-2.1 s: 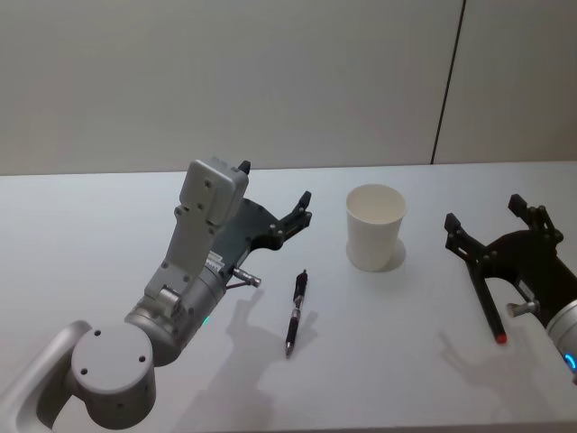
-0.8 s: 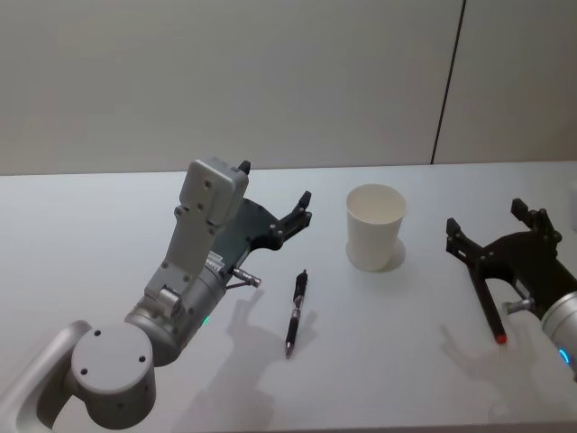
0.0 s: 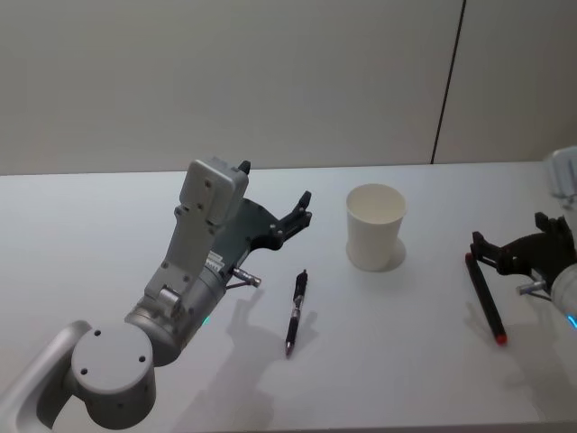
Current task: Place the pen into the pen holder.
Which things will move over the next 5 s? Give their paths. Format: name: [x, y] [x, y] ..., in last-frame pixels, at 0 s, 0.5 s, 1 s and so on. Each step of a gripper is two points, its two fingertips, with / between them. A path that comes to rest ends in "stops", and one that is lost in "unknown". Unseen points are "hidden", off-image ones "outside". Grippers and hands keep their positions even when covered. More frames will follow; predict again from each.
black marker with red ends: [485, 298] [485, 298] [485, 298] [485, 298] [485, 298] [485, 298] [485, 298] [487, 298] [488, 297] [487, 287] [489, 258]
robot's right gripper: [476, 238]/[535, 219] [472, 251]/[527, 233] [462, 258]/[514, 246] [460, 259]/[510, 254] [458, 260]/[507, 256] [455, 261]/[503, 257] [452, 262]/[499, 257] [458, 261]/[485, 258] [463, 263]/[471, 262] [462, 252]/[470, 251] [466, 221]/[474, 219]

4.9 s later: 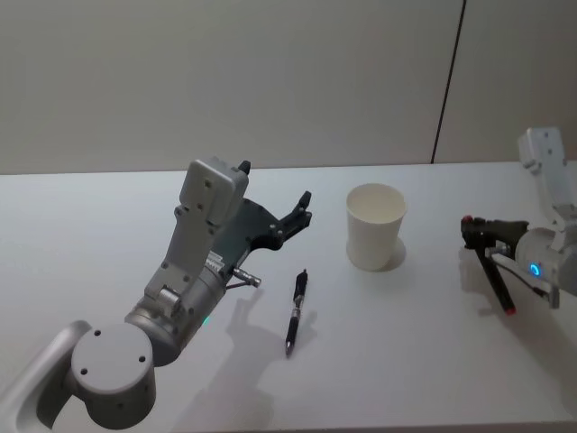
black marker with red ends: [489, 265] [489, 232] [486, 197] [468, 156] [435, 134] [406, 137] [392, 147] [383, 166] [374, 188] [366, 204] [365, 219]
robot's right gripper: [465, 227]/[473, 226] [470, 191]/[479, 189] [470, 150]/[479, 148] [454, 105]/[464, 103] [422, 84]/[432, 81] [393, 92]/[403, 89] [379, 104]/[389, 101] [371, 114]/[380, 111] [367, 120]/[376, 116] [355, 125]/[384, 115] [345, 127]/[399, 108]

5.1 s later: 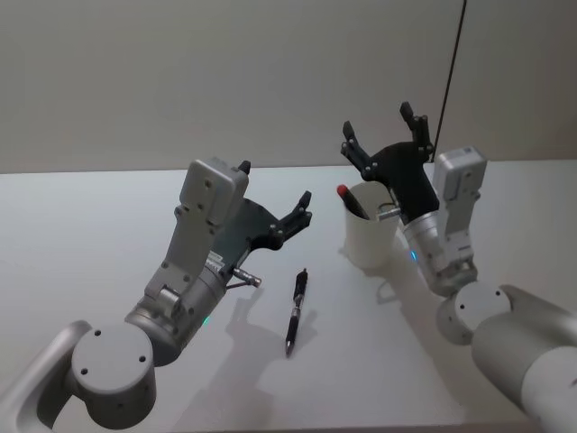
robot's left gripper: [245, 167]/[302, 197] [245, 167]/[302, 197] [245, 167]/[302, 197] [245, 167]/[302, 197] [245, 167]/[302, 197] [245, 167]/[302, 197] [245, 168]/[302, 197] [240, 185]/[297, 212] [235, 216]/[292, 236] [243, 247]/[298, 262] [255, 277]/[307, 294]
robot's right gripper: [346, 125]/[401, 106] [357, 121]/[411, 102] [398, 133]/[452, 112] [446, 158]/[501, 137] [486, 189]/[542, 167] [508, 217]/[565, 195] [515, 231]/[572, 209] [517, 235]/[574, 213] stops

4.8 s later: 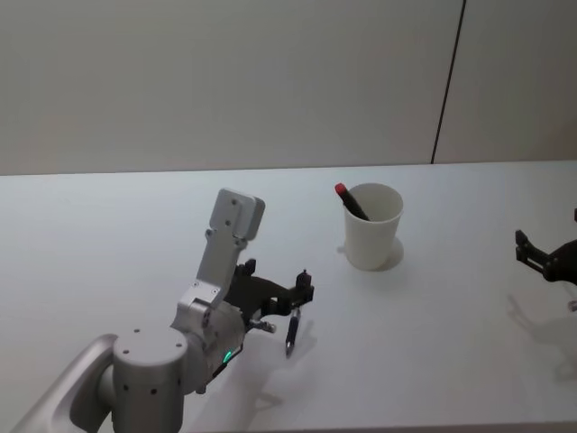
black and silver ballpoint pen: [297, 312] [297, 312] [297, 312] [297, 312] [296, 311] [298, 310] [297, 306] [288, 283] [284, 245] [306, 219] [340, 213]
robot's left gripper: [252, 266]/[304, 282] [260, 293]/[310, 313] [263, 308]/[312, 329] [264, 311]/[311, 334] [273, 314]/[304, 330] [284, 320]/[292, 325] [285, 321]/[292, 325] [272, 300]/[279, 304] [263, 263]/[270, 268] [280, 237]/[287, 242] [311, 232]/[318, 238]

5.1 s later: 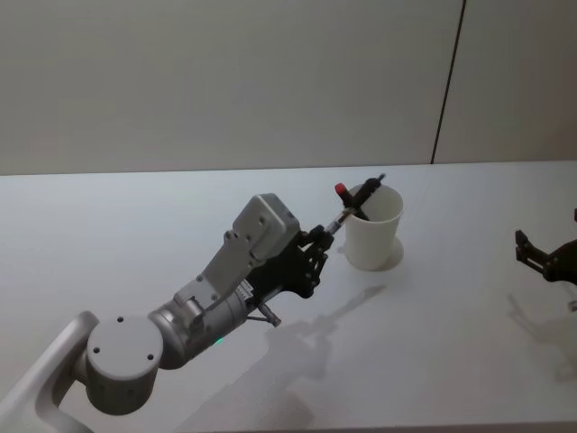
black and silver ballpoint pen: [347, 212] [383, 223] [409, 233] [419, 237] stops
robot's left gripper: [318, 232]/[325, 239] [351, 238]/[356, 245] [381, 245]/[386, 252] [390, 249]/[394, 257] [387, 248]/[392, 256] stops
robot's right gripper: [518, 237]/[575, 214] [518, 237]/[575, 214] [518, 237]/[575, 214] [518, 237]/[575, 214] [518, 237]/[575, 214] [517, 237]/[574, 215] [513, 247]/[567, 224] [501, 271]/[545, 248] [490, 275]/[525, 261] [468, 256]/[496, 255] [451, 236]/[477, 245]

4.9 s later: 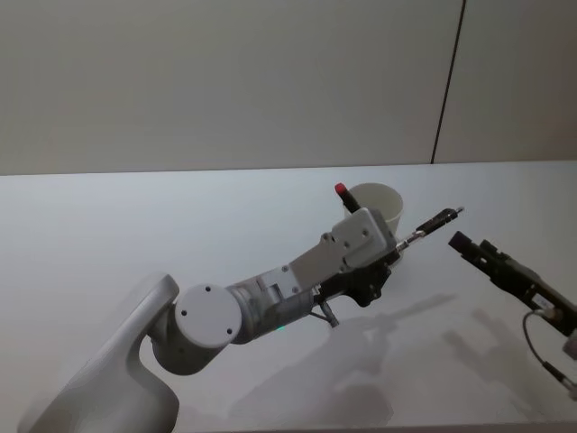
black and silver ballpoint pen: [416, 237] [416, 237] [416, 237] [416, 237] [416, 237] [416, 237] [417, 235] [420, 232] [429, 217] [444, 183] [447, 149]
robot's left gripper: [385, 246]/[390, 254] [385, 246]/[390, 254] [385, 246]/[390, 254] [385, 246]/[390, 254] [385, 246]/[390, 254] [385, 246]/[390, 254] [385, 246]/[390, 254] [382, 238]/[396, 261] [375, 225]/[404, 273] stops
robot's right gripper: [454, 240]/[480, 246] [439, 230]/[463, 244] [429, 224]/[450, 241] [424, 222]/[443, 242] [423, 218]/[440, 240] [428, 215]/[438, 229] [439, 215]/[441, 219] [442, 211]/[444, 215] [451, 198]/[453, 201] [469, 158]/[473, 159] [471, 115]/[476, 114]

